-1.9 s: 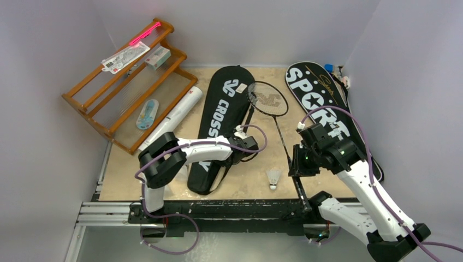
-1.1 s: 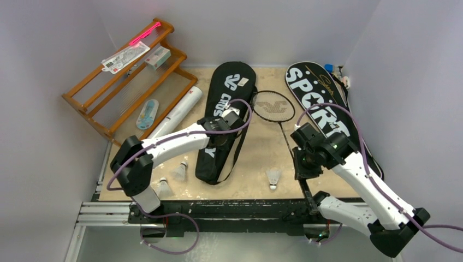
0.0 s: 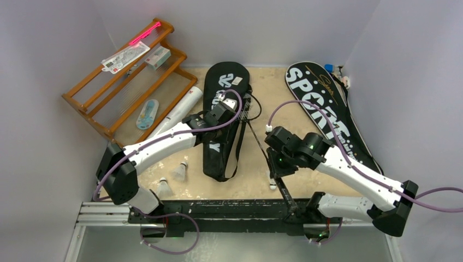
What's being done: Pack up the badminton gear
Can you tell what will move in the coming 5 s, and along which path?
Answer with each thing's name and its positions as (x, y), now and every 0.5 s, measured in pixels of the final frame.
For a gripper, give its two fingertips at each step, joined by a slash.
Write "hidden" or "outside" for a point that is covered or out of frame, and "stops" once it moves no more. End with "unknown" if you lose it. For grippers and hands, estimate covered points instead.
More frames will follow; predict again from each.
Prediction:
black Crossway racket bag: (224, 116) (220, 117) (217, 118) (211, 116) (211, 122) stops
black badminton racket: (255, 131) (235, 121) (224, 115) (217, 114) (218, 121) stops
left gripper: (226, 138)/(222, 138) (225, 145)/(221, 144) (222, 151)/(219, 150) (220, 155)/(216, 154) (221, 159)/(217, 158) (225, 161)/(221, 161) (227, 162)/(223, 162) (228, 161)/(224, 161) (228, 157)/(223, 156) (214, 139)/(212, 146) (203, 130)/(203, 141)
right gripper: (273, 176)/(279, 174) (247, 162)/(253, 161) (229, 154)/(235, 153) (225, 149)/(230, 149) (234, 134)/(239, 139) (235, 124)/(238, 129) (231, 118)/(234, 123) (246, 135)/(251, 141) (249, 137)/(254, 143) (240, 133)/(245, 137) (234, 127)/(238, 131)

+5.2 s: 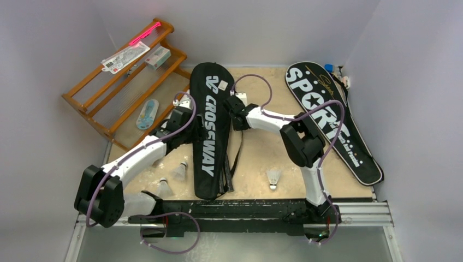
black Crossway racket bag: (213, 124) (238, 130) (240, 132) (240, 130) (239, 130) (239, 128) (238, 124) (237, 122) (239, 123) (245, 125) (247, 126)
black badminton racket: (218, 122) (242, 130) (242, 132) (242, 131) (241, 129) (240, 127) (239, 122) (238, 121) (240, 122) (246, 125) (247, 125)
white shuttlecock tube: (168, 123) (176, 129) (170, 124) stops
left gripper: (202, 129)/(202, 141) (216, 120)/(216, 143) (236, 133)/(235, 152) (241, 150)/(238, 159) (233, 152)/(230, 156) (227, 147)/(224, 149) (228, 140)/(224, 141) (226, 136)/(223, 136) (230, 133)/(227, 138) (240, 134)/(237, 146) (243, 141)/(238, 155)
right gripper: (232, 124)/(237, 129) (252, 123)/(255, 127) (253, 120)/(257, 124) (255, 119)/(259, 123) (257, 131)/(261, 135) (256, 142)/(261, 145) (251, 142)/(256, 146) stops

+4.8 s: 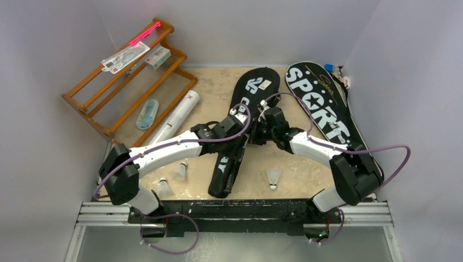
left gripper: (244, 141)/(238, 154) (242, 142)/(237, 156) (240, 143)/(235, 159) (239, 146)/(234, 162) (242, 163)/(235, 168) (235, 167)/(229, 168) (224, 165)/(219, 165) (220, 167)/(216, 166) (220, 167)/(216, 166) (232, 153)/(227, 158) (261, 121)/(256, 140)
right gripper: (251, 140)/(255, 143) (252, 140)/(256, 144) (252, 140)/(256, 144) (252, 140)/(256, 144) (253, 140)/(257, 143) (256, 136)/(261, 141) (274, 120)/(282, 129) (288, 104)/(295, 114) (289, 101)/(293, 107) (293, 102)/(296, 106) (299, 104)/(302, 108)

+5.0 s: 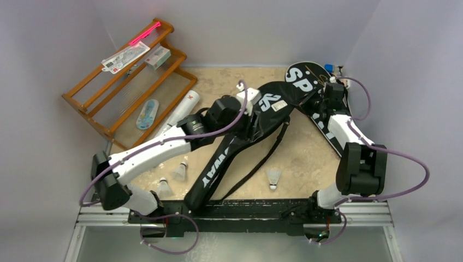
black Crossway racket bag: (244, 135) (242, 137) (241, 139) (241, 139) (240, 138) (241, 137) (243, 135) (246, 133) (248, 131) (260, 121) (261, 112)
left gripper: (259, 121)/(255, 140) (280, 120)/(279, 138) (282, 113)/(284, 129) (282, 111)/(284, 127) (282, 111)/(284, 127) (279, 112)/(281, 129) (271, 116)/(273, 132) (271, 120)/(273, 136) (263, 136)/(265, 153) (249, 123)/(250, 139) (252, 108)/(253, 122)
right gripper: (299, 104)/(302, 108) (299, 105)/(302, 109) (299, 107)/(302, 111) (299, 107)/(302, 111) (299, 108)/(302, 111) (300, 106)/(303, 110) (302, 104)/(305, 107) (304, 101)/(307, 105) (305, 99)/(308, 103) (315, 96)/(318, 100) (316, 108)/(319, 111)

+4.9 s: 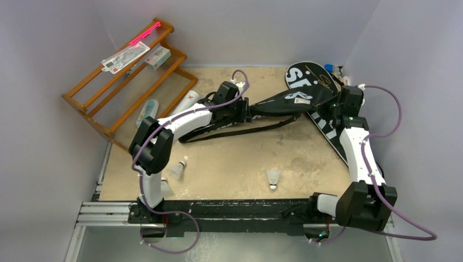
black Crossway racket bag: (263, 110) (254, 121) (250, 126) (250, 126) (250, 126) (251, 126) (252, 127) (256, 125) (264, 118) (266, 114) (267, 114)
white shuttlecock: (176, 170) (183, 179) (190, 183) (198, 182) stops
left gripper: (248, 106)/(249, 121) (267, 113)/(270, 129) (278, 115)/(283, 131) (283, 114)/(290, 129) (284, 112)/(292, 127) (284, 111)/(291, 127) (282, 111)/(287, 126) (266, 115)/(268, 124) (238, 123)/(238, 129) (226, 127)/(226, 136) (243, 118)/(247, 133)
right gripper: (316, 107)/(319, 111) (314, 110)/(316, 113) (313, 112)/(316, 115) (314, 113)/(317, 116) (313, 115)/(315, 119) (312, 116)/(315, 119) (313, 116)/(316, 120) (318, 114)/(321, 117) (323, 100)/(326, 104) (326, 90)/(328, 94) (325, 90)/(328, 94)

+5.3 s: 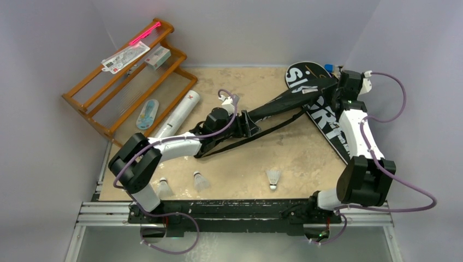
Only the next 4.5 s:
left gripper: (251, 117)/(258, 131) (251, 117)/(255, 127) (250, 117)/(253, 126) (249, 117)/(251, 125) (249, 117)/(250, 125) (249, 115)/(248, 123) (241, 120)/(238, 126) (227, 131)/(224, 134) (208, 147)/(205, 150) (209, 148)/(208, 158)
right gripper: (323, 90)/(326, 93) (324, 91)/(327, 94) (324, 91)/(327, 95) (324, 91)/(327, 95) (324, 91)/(327, 95) (324, 91)/(327, 95) (324, 93)/(327, 96) (324, 93)/(327, 96) (322, 86)/(326, 90) (314, 72)/(321, 81)

